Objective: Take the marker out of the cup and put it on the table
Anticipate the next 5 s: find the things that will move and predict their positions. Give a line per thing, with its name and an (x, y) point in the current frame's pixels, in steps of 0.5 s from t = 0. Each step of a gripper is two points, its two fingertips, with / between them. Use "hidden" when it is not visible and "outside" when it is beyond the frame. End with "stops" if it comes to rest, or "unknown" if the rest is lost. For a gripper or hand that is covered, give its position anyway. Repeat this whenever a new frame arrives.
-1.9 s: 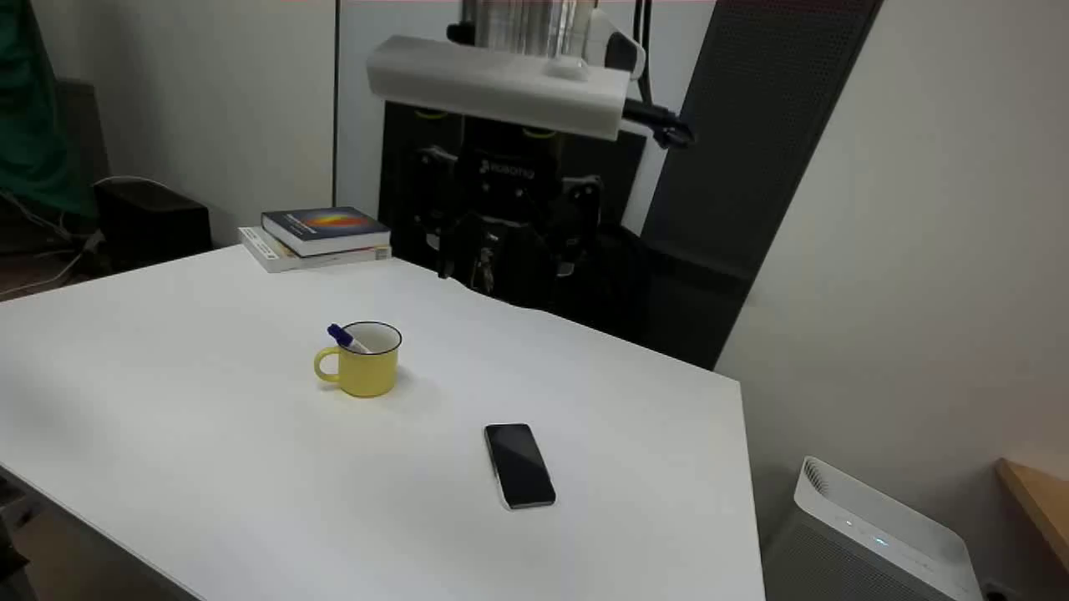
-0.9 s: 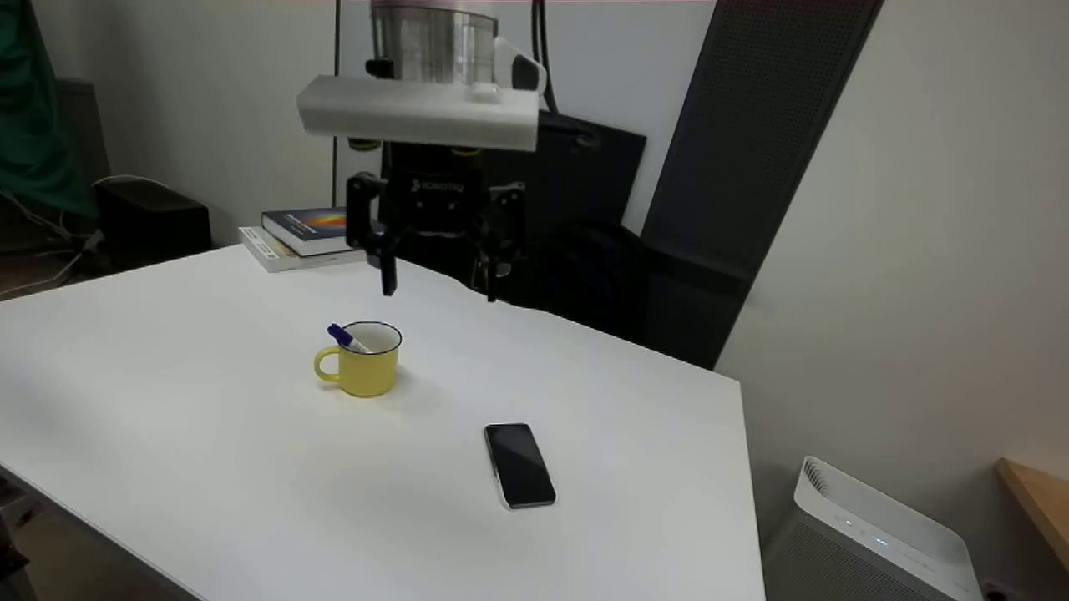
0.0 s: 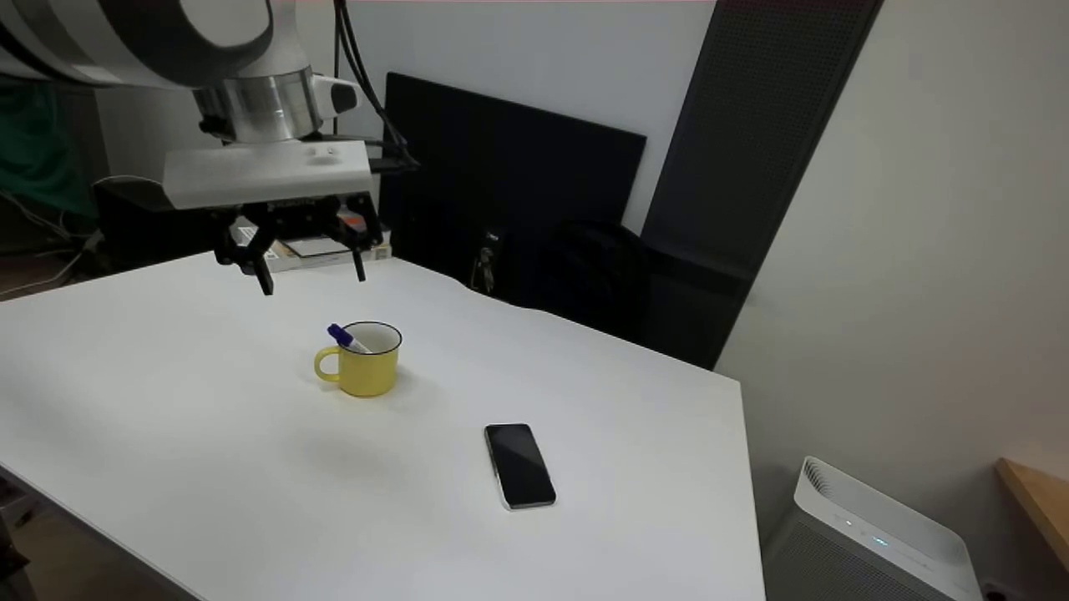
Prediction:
gripper: (360, 273)/(276, 286) (359, 276)/(276, 288) (358, 287)/(282, 312) (344, 291)/(281, 327) (365, 310)/(306, 342) (368, 320)/(314, 349) (371, 313)/(320, 342) (378, 314)/(326, 343) (379, 309)/(328, 338) (374, 315)/(341, 334) (360, 325)/(354, 328)

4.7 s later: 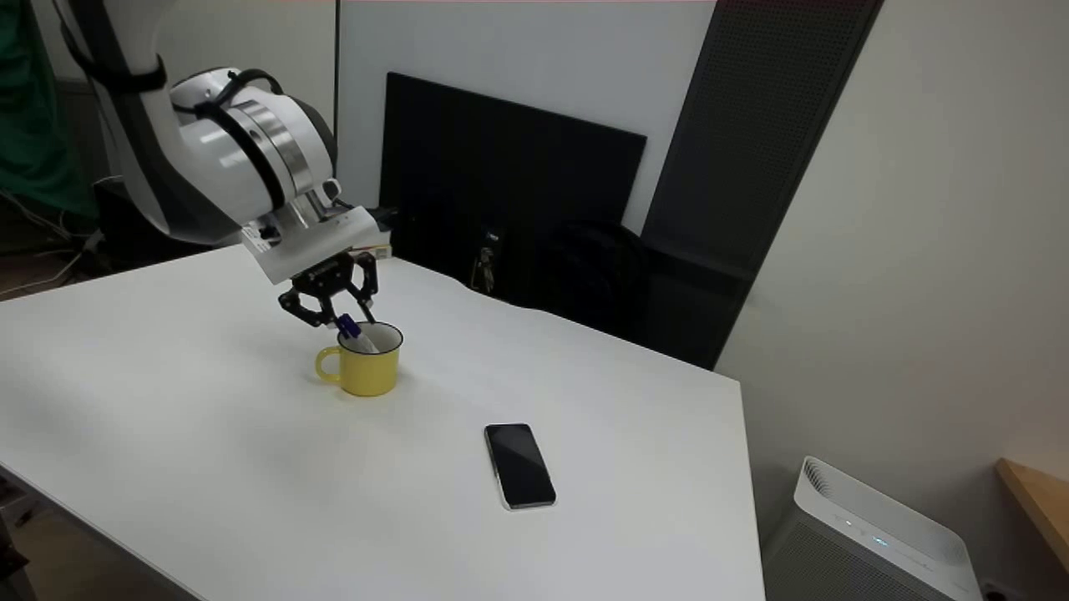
gripper: (370, 318)/(346, 332) (356, 327)/(356, 327) (366, 321)/(340, 334) (370, 305)/(318, 333) (367, 295)/(315, 323) (360, 307)/(331, 324) (347, 318)/(342, 321) (351, 317)/(337, 324) (361, 308)/(321, 330) (367, 297)/(315, 327) (363, 305)/(330, 325)

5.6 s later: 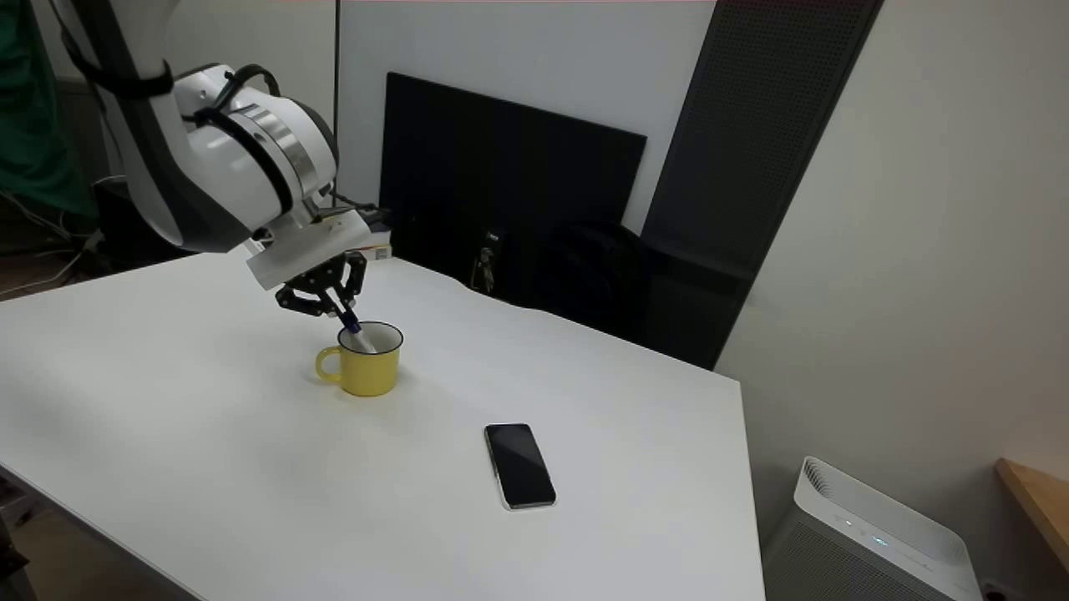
white marker with blue cap: (366, 344) (374, 323) (382, 302) (367, 285) (308, 303) (267, 340) (266, 363) (263, 397) (287, 425) (272, 455) (263, 461)
gripper: (351, 317)/(347, 319) (357, 307)/(353, 310) (371, 272)/(366, 275) (364, 243)/(360, 245) (304, 271)/(298, 272) (264, 310)/(257, 310) (266, 325)/(259, 326) (253, 356)/(246, 358) (270, 381)/(265, 385) (270, 401)/(248, 414) (290, 382)/(228, 407)

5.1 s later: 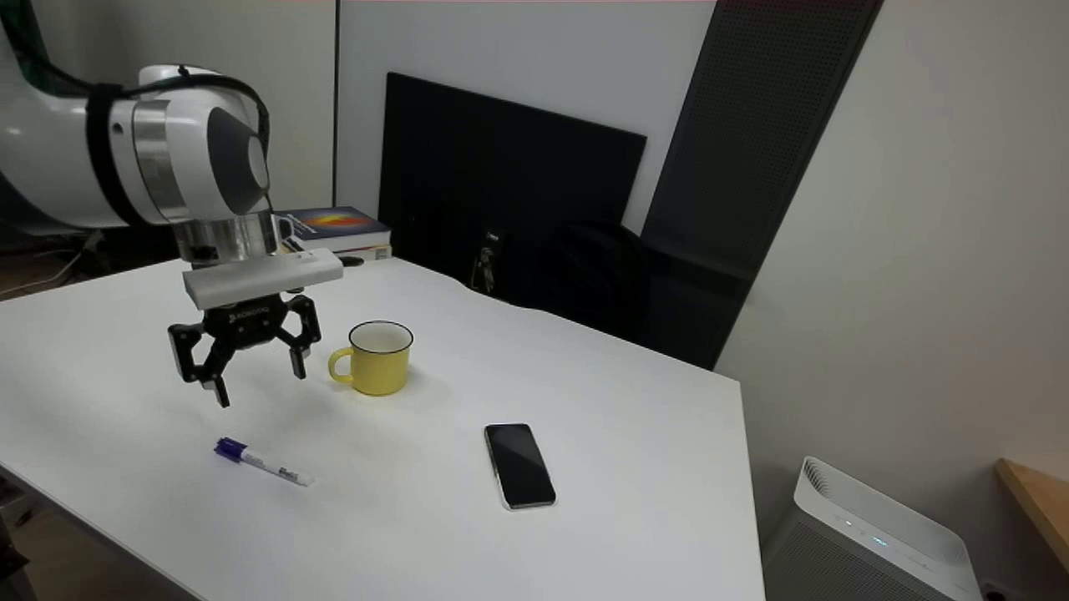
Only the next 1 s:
gripper: (296, 375)/(229, 400) (336, 333)/(260, 349) (371, 335)/(299, 339)

